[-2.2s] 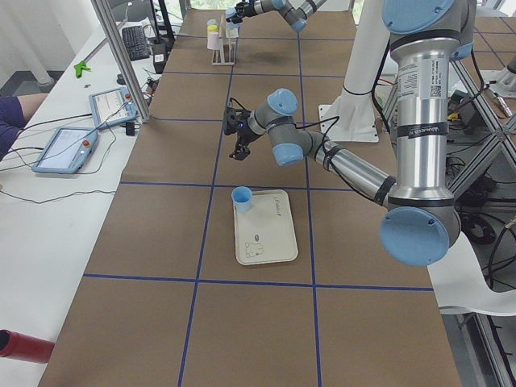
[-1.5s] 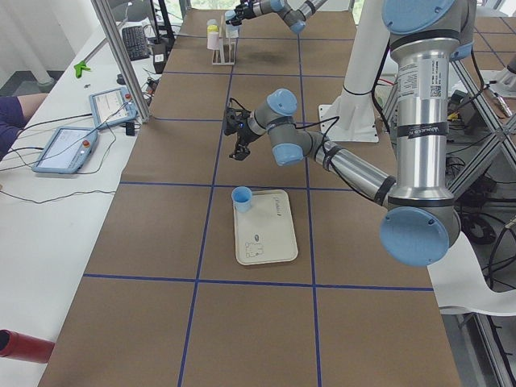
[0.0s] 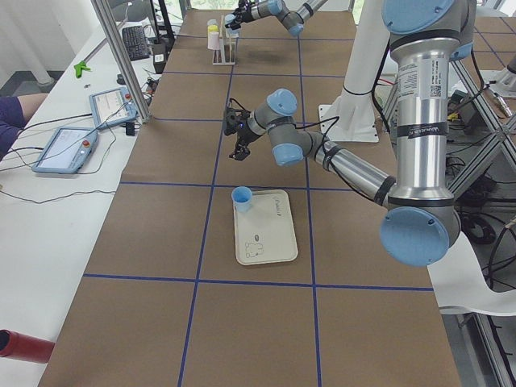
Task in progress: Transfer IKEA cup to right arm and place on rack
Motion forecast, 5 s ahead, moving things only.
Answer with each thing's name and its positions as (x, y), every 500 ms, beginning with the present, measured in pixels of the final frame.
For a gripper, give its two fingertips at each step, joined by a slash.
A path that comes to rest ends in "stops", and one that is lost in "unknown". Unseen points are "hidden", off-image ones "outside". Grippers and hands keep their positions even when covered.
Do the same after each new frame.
robot's left gripper: (231, 156)/(231, 134) (231, 157)/(231, 135) (230, 158)/(230, 136) (227, 174)/(227, 152) (237, 191)/(235, 169) (244, 202)/(241, 182) (238, 208)/(234, 188) (239, 212)/(235, 192) (243, 212)/(240, 193) (246, 214)/(244, 196) (247, 213)/(245, 201)
robot's right gripper: (225, 25)/(228, 17) (225, 27)/(228, 16) (222, 21)/(225, 10) (219, 11)/(223, 5) (217, 12)/(221, 13) (218, 21)/(223, 31) (221, 27)/(227, 39) (221, 30)/(227, 42) stops

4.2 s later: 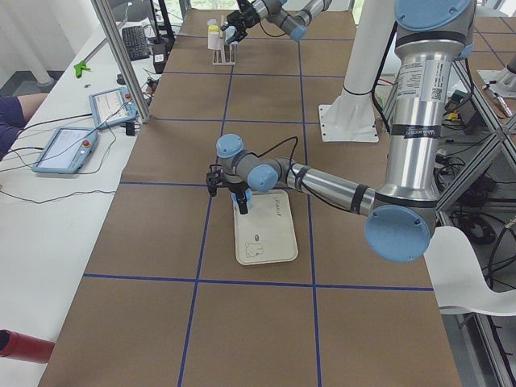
blue plastic cup: (242, 199) (242, 199) (242, 199) (243, 196) (240, 185) (223, 157) (214, 133) (214, 115) (223, 102) (232, 90) (240, 79)
robot's left gripper: (245, 213)/(242, 194) (247, 213)/(245, 200) (247, 213)/(245, 202) (246, 210)/(245, 205) (244, 196)/(244, 195) (228, 166)/(228, 166) (217, 139)/(217, 138) (217, 125)/(217, 125) (228, 111)/(228, 111) (238, 96)/(238, 95) (242, 88)/(242, 87)
robot's right gripper: (221, 31)/(227, 42) (221, 32)/(227, 43) (221, 32)/(227, 44) (221, 32)/(227, 44) (222, 33)/(228, 45) (226, 44)/(232, 55) (228, 45)/(233, 57) (230, 46)/(235, 59) (232, 48)/(237, 61) (234, 51)/(239, 63) (239, 51)/(244, 65)

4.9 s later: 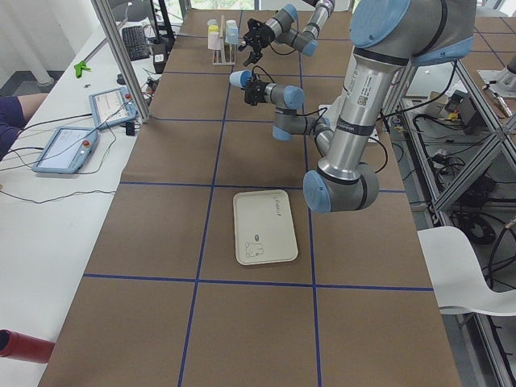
blue plastic cup: (239, 79) (241, 76) (242, 73) (244, 70) (246, 66) (249, 67) (250, 65) stops
robot's left gripper: (242, 88)/(242, 88) (242, 86)/(242, 86) (242, 82)/(242, 82) (245, 79)/(245, 78) (246, 75)/(246, 75) (249, 75)/(250, 75) (251, 72)/(251, 72) stops

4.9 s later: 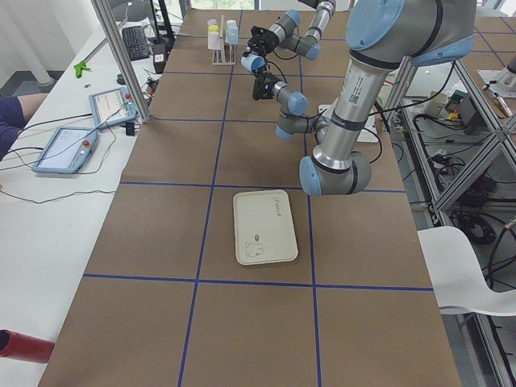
blue plastic cup: (252, 63) (250, 60) (248, 57) (237, 53) (226, 48) (215, 43) (218, 34) (221, 25) (224, 18) (225, 20) (227, 21)
robot's left gripper: (253, 72)/(253, 71) (253, 73)/(254, 67) (253, 78)/(256, 59) (247, 81)/(251, 61) (237, 90)/(239, 70) (232, 87)/(235, 67) (233, 92)/(235, 74) (224, 113)/(230, 99) (217, 135)/(225, 121) stops
robot's right gripper: (244, 57)/(249, 71) (244, 58)/(247, 70) (241, 53)/(244, 66) (228, 48)/(231, 59) (216, 50)/(219, 56) (208, 40)/(212, 40) (209, 29)/(214, 25) (213, 23)/(218, 16) (218, 20)/(223, 13) (221, 20)/(225, 13) (222, 24)/(226, 16)

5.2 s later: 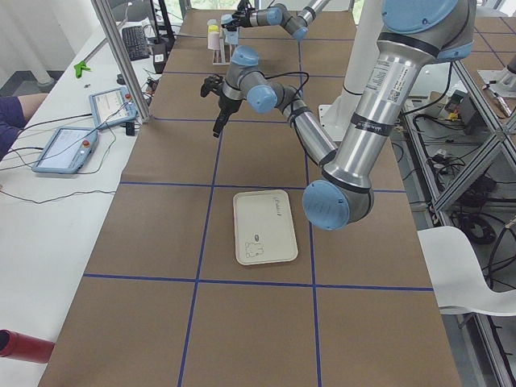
blue plastic cup: (228, 22) (229, 25) (230, 28) (231, 31) (232, 37) (234, 43) stops
robot's left gripper: (216, 137)/(224, 123) (216, 137)/(224, 123) (216, 137)/(224, 123) (216, 137)/(224, 123) (216, 138)/(224, 124) (212, 139)/(221, 126) (196, 151)/(208, 137) (181, 190)/(198, 173) (178, 239)/(195, 215) (195, 274)/(209, 247) (211, 300)/(224, 272)
robot's right gripper: (222, 25)/(226, 18) (222, 28)/(226, 20) (223, 31)/(227, 24) (223, 33)/(228, 24) (223, 34)/(229, 24) (223, 31)/(228, 21) (225, 15)/(228, 6) (239, 3)/outside (252, 0)/outside stops

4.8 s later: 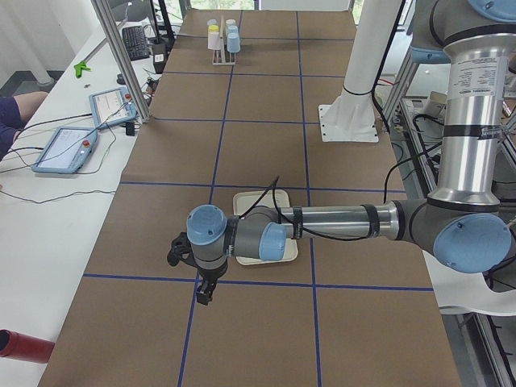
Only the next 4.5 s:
robot's left gripper: (209, 297)/(222, 269) (213, 296)/(225, 268) (218, 284)/(226, 255) stops

